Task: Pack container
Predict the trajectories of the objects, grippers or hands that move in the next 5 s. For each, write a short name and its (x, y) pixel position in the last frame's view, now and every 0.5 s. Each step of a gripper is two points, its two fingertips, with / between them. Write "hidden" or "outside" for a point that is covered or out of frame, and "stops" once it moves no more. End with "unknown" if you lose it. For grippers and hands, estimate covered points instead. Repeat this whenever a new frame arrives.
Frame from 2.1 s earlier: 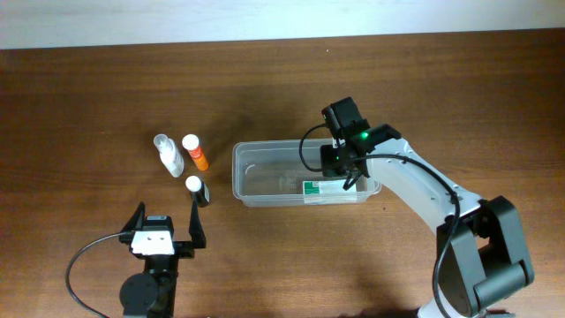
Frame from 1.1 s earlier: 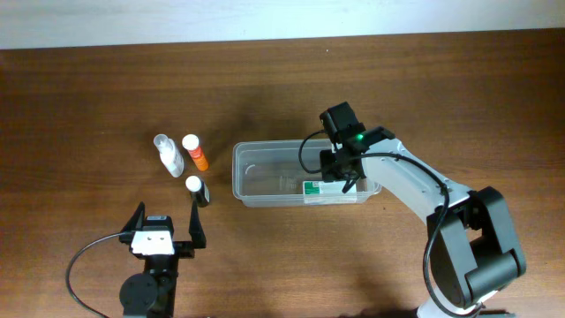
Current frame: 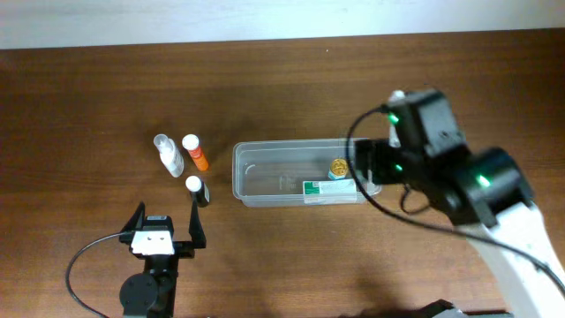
robot's right gripper: (357, 154)/(407, 150) (408, 190)/(466, 187) (507, 308)/(563, 294) outside outside (404, 249)/(447, 229) (359, 228)/(396, 216) (354, 228)/(392, 213) (377, 215)/(421, 211) (380, 204)/(425, 200) (361, 209)/(405, 193)

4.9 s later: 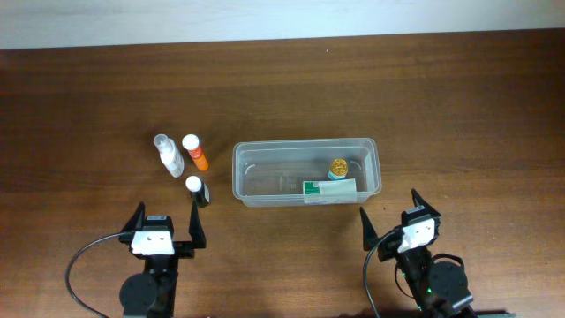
robot's left gripper: (144, 203)/(191, 201) (144, 203)/(191, 201) (144, 203)/(191, 201) (144, 203)/(191, 201) (146, 202)/(193, 201) (158, 195)/(208, 206) (132, 180)/(188, 189) (159, 177)/(206, 182) (173, 184)/(216, 186) (174, 173)/(217, 175) (175, 174)/(213, 175)
robot's right gripper: (362, 208)/(406, 193) (363, 209)/(407, 195) (364, 208)/(408, 195) (366, 206)/(410, 193) (388, 196)/(436, 191) (395, 194)/(443, 191) stops

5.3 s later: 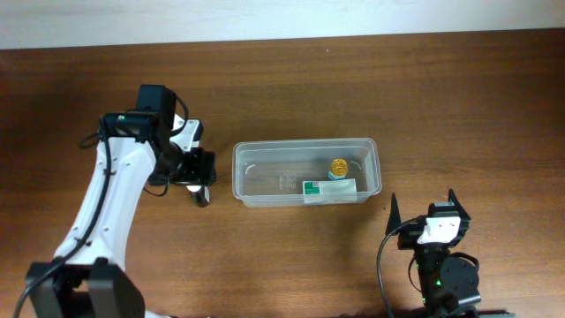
dark bottle with white cap: (198, 191) (198, 191) (198, 191) (198, 191) (198, 191) (198, 191) (197, 191) (198, 180) (228, 150) hidden (299, 161)
robot's left gripper: (180, 181)/(214, 180) (183, 186)/(212, 184) (183, 186)/(206, 184) (184, 183)/(207, 182) (183, 190)/(207, 189) (187, 190)/(203, 189) (189, 189)/(200, 189) (190, 180)/(201, 180) (216, 141)/(228, 141) (266, 138)/(278, 139) (292, 152)/(303, 154)

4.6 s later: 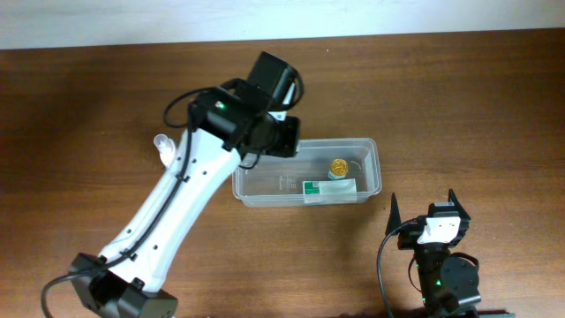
dark bottle with white cap: hidden (299, 161) (290, 159) (289, 159) (288, 162) (287, 165) stops
robot's left gripper: (275, 139)/(287, 141) (290, 157)/(301, 158) (282, 155)/(293, 156) (281, 156)/(292, 156) (278, 158)/(289, 158) (279, 165)/(290, 165) (275, 166)/(293, 166) (273, 156)/(298, 158) (223, 117)/(258, 117) (188, 116)/(222, 113) (186, 131)/(219, 128)

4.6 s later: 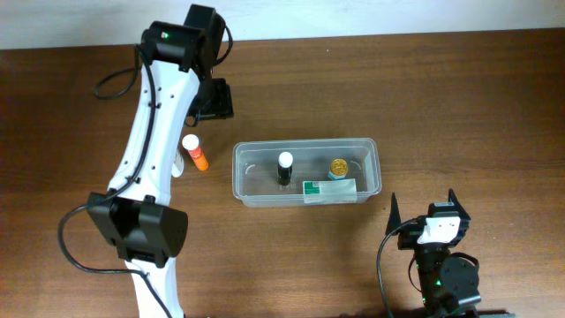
orange tube with white cap: (195, 152) (195, 152) (195, 152) (195, 152) (195, 152) (198, 152) (198, 146) (195, 130) (241, 141) (254, 148) (256, 153)
robot's left gripper: (187, 121)/(220, 117) (183, 132)/(216, 128) (185, 137)/(215, 134) (178, 142)/(207, 138) (184, 152)/(207, 149) (192, 150)/(202, 149) (198, 144)/(208, 143) (190, 129)/(202, 127) (232, 138)/(244, 138) (245, 143)/(258, 144) (249, 148)/(261, 149)

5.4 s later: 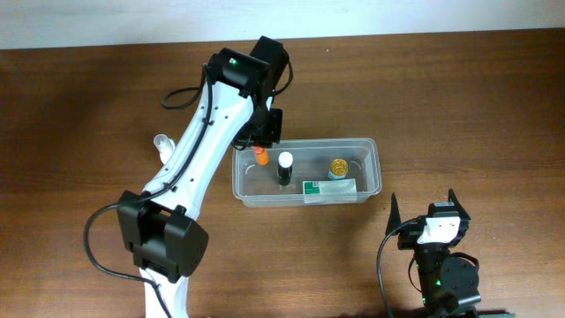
orange tube with white cap: (258, 148) (261, 148) (260, 156) stops
robot's left gripper: (252, 144)/(263, 144) (255, 143)/(266, 143) (254, 153)/(264, 154) (252, 153)/(263, 154) (252, 153)/(263, 154) (252, 155)/(263, 156) (247, 157)/(267, 159) (243, 150)/(266, 152) (198, 116)/(229, 114) (148, 117)/(187, 110) (151, 141)/(187, 137)

